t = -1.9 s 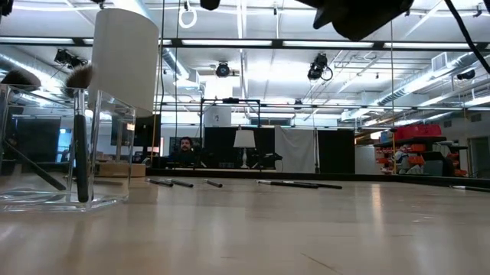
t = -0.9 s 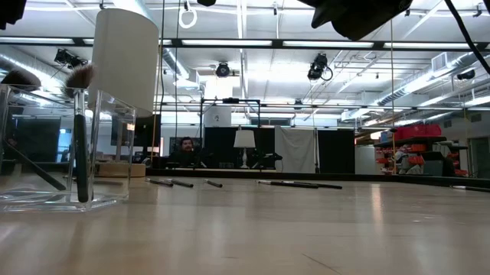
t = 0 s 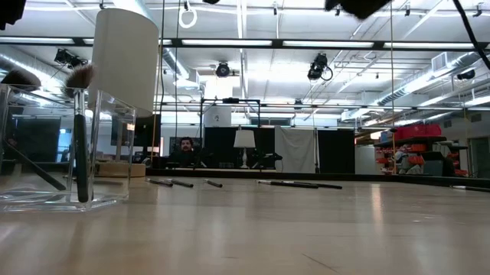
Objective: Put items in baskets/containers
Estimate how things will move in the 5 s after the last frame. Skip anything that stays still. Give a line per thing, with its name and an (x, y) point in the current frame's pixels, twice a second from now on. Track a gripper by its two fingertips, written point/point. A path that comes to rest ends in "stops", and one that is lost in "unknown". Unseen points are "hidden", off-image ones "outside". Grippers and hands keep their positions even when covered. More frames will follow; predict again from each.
eyebrow comb brush: hidden hidden (105, 69) (110, 78) (111, 91) (109, 110) (110, 124) stops
small round-tipped makeup brush: (213, 183) (213, 183) (213, 183) (213, 183) (213, 183) (213, 183) (213, 183) (213, 183) (213, 183) (223, 183) (236, 183)
robot's left gripper: outside outside (121, 11)/(117, 7) (129, 33)/(125, 28) (138, 59)/(134, 53) (133, 71)/(114, 47) (111, 11)/outside (103, 57)/(97, 50) (108, 68)/(103, 62) (112, 63)/(107, 58) (112, 64)/(107, 59)
robot's right gripper: outside outside outside outside outside outside outside (221, 98)/(229, 102) (206, 160)/(218, 163) (219, 199)/(228, 198) (232, 196)/(233, 196)

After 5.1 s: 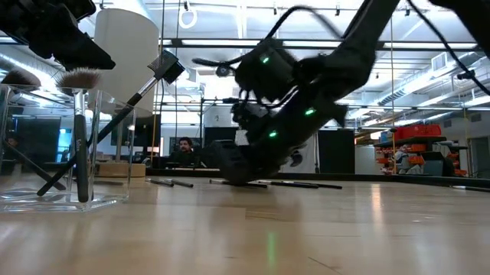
small round-tipped makeup brush: (238, 183) hidden hidden hidden hidden hidden hidden (4, 31) (3, 31) (7, 50) (6, 62)
robot's left gripper: (112, 65)/(107, 59) (121, 53)/(114, 47) outside outside outside outside outside outside outside outside outside
robot's right gripper: (235, 186)/(235, 186) (186, 38)/(186, 38) outside outside outside outside outside outside outside outside outside

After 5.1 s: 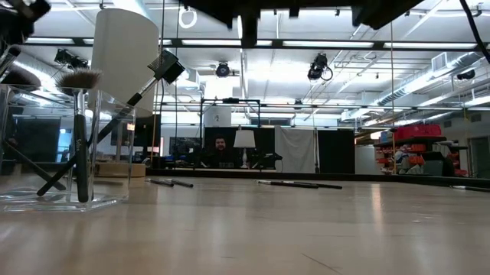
eyeshadow brush with long silver ferrule: (178, 183) (178, 183) (186, 183) (193, 183) (198, 183) hidden hidden hidden hidden hidden hidden
robot's left gripper: outside (88, 53)/(82, 48) (97, 72)/(94, 69) (97, 72)/(94, 69) (96, 73)/(93, 70) (91, 69)/(86, 66) (107, 27)/(93, 20) outside outside outside outside
robot's right gripper: outside (197, 108)/(204, 114) (173, 162)/(189, 166) (194, 196)/(200, 195) (208, 187)/(209, 186) (182, 91)/(183, 91) outside outside outside outside outside

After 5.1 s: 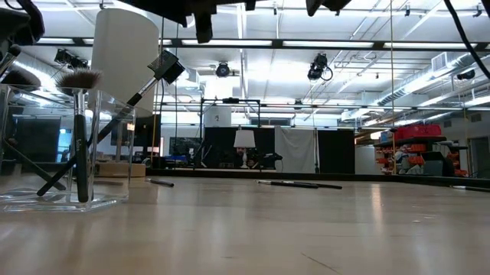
eyeshadow brush with long silver ferrule: hidden (8, 73) (18, 95) (17, 106) stops
flat-tipped black makeup brush: (312, 184) (312, 184) (312, 184) (312, 184) (312, 184) (312, 184) (312, 184) (323, 184) hidden hidden hidden
robot's left gripper: outside (21, 6)/outside (39, 36)/(20, 25) outside (51, 25)/(22, 5) (58, 34)/(35, 19) (61, 35)/(38, 21) (61, 35)/(39, 20) (73, 32)/(54, 20) outside outside
robot's right gripper: outside outside outside outside (216, 65)/(224, 69) (282, 164)/(289, 162) (298, 187)/(305, 186) (321, 196)/(322, 195) (275, 110)/(275, 110) outside outside

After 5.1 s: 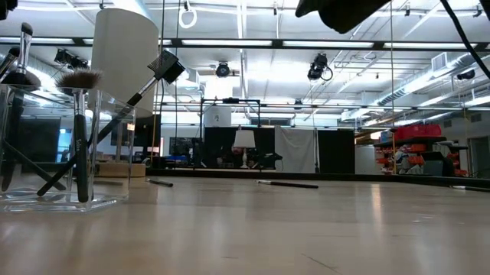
eyebrow comb brush: (110, 124) (110, 124) (110, 124) (110, 124) (110, 124) (110, 124) (110, 124) (110, 124) (107, 126) (90, 135) (100, 133)
fan makeup brush: (80, 134) (80, 134) (80, 134) (80, 134) (80, 134) (80, 134) (80, 134) (80, 134) (74, 130) (43, 110) (41, 109)
flat-tipped black makeup brush: hidden hidden hidden (126, 4) (123, 10) (127, 17) (123, 15) (110, 14) (95, 27) (96, 48) (73, 133)
robot's right gripper: outside outside outside outside outside outside outside outside outside (81, 29)/(87, 37) (86, 8)/(106, 35)

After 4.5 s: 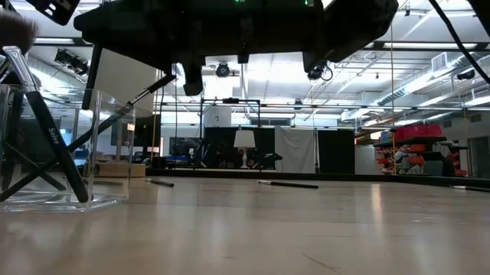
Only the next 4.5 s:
eyebrow comb brush: (89, 136) (100, 133) (94, 134) stops
flat-tipped black makeup brush: (96, 50) (74, 133) (80, 133) stops
thin black makeup brush: (159, 183) (159, 183) (159, 183) (159, 183) (160, 183) (167, 182) (178, 161) (194, 117) hidden hidden
robot's left gripper: outside outside outside outside outside outside outside (77, 2)/outside (105, 30)/(85, 17) outside
robot's right gripper: (80, 28)/(87, 37) (90, 7)/(109, 34) outside/(185, 7) (196, 80)/(206, 85) (151, 163)/(170, 166) (175, 194)/(185, 192) (190, 195)/(191, 195) (209, 159)/(209, 159) (182, 23)/(182, 23) outside

